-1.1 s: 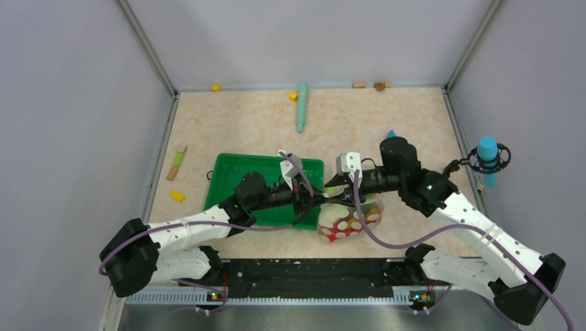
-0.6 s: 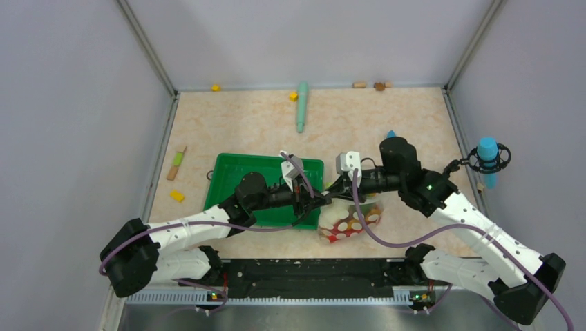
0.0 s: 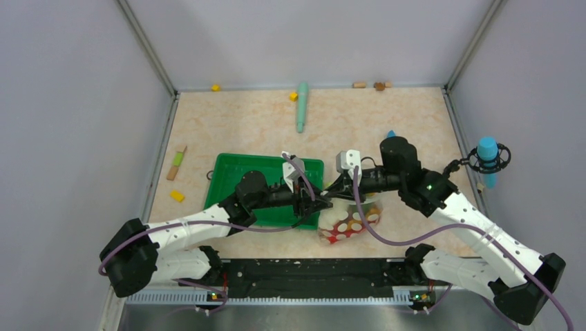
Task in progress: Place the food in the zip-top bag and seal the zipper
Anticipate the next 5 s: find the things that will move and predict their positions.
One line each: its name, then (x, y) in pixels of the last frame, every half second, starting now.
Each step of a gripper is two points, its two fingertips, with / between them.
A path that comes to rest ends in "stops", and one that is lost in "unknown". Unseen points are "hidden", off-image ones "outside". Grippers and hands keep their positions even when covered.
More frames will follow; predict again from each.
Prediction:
polka-dot zip-top bag with food: (348, 217) (345, 216) (340, 214) (336, 213) (334, 209) (335, 205) stops
robot's left gripper: (332, 198)/(333, 204) (330, 197)/(330, 197) (317, 195)/(317, 195) (310, 193)/(310, 193) (308, 193)/(308, 193) (308, 193)/(308, 193) (305, 194)/(305, 194) (304, 194)/(304, 194) (302, 193)/(302, 193) (301, 192)/(301, 192) (299, 190)/(299, 190)
robot's right gripper: (325, 193)/(325, 193) (325, 190)/(325, 190) (329, 184)/(329, 184) (333, 177)/(333, 177) (339, 171)/(339, 171) (349, 164)/(349, 164) (356, 161)/(356, 161) (361, 157)/(361, 157) (365, 155)/(365, 155) (371, 154)/(371, 154) (372, 154)/(372, 154)

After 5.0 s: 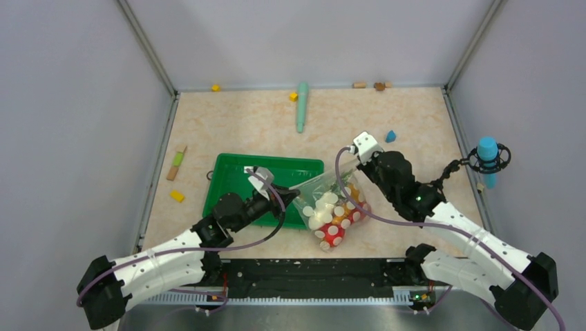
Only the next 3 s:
polka-dot zip-top bag with food: (331, 204) (353, 191) (363, 186) (366, 183) stops
robot's left gripper: (299, 190)/(299, 190) (288, 181)/(303, 192) (269, 174)/(292, 180) (264, 174)/(289, 178) (264, 172)/(289, 176) (250, 171)/(276, 169) (240, 175)/(266, 171)
robot's right gripper: (372, 154)/(372, 154) (396, 153)/(396, 153) (410, 159)/(410, 159) (405, 161)/(418, 159) (393, 152)/(423, 154) (396, 161)/(423, 170) (391, 165)/(419, 173)

